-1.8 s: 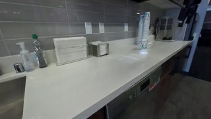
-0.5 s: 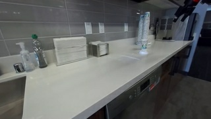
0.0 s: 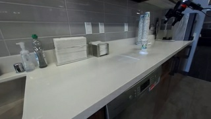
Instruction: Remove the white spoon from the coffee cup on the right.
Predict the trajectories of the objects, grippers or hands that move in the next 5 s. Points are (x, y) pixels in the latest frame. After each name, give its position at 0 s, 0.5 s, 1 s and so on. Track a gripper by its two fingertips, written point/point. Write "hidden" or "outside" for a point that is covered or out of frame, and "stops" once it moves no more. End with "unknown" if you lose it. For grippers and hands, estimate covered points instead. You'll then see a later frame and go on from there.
white plastic spoon: (145, 42) (145, 42) (145, 42) (145, 42) (145, 42) (145, 42) (145, 42) (145, 42) (146, 41) (148, 39) (149, 35)
gripper: (172, 26)/(165, 24) (167, 31)/(159, 29) (166, 31)/(159, 28) (162, 31)/(154, 28) (157, 35)/(149, 32) (154, 38)/(147, 35) (151, 40)/(147, 38) (149, 39)/(148, 39) (149, 38)/(149, 38) (151, 34)/(151, 34) (153, 30)/(153, 30)

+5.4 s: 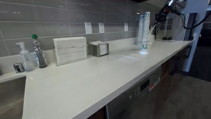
white plastic spoon: (151, 31) (147, 27) (143, 25) (139, 25) (135, 31) (131, 39) (127, 47) (126, 50) (127, 52) (128, 53) (128, 55)
gripper: (155, 25)/(155, 25) (151, 22)/(151, 22) (146, 20)/(146, 20) (145, 20)/(145, 20) (134, 25)/(134, 25) (130, 37)/(130, 37) (130, 43)/(129, 43) (130, 46)/(130, 45) (130, 47)/(130, 47) (131, 50)/(130, 48) (132, 53)/(129, 48)

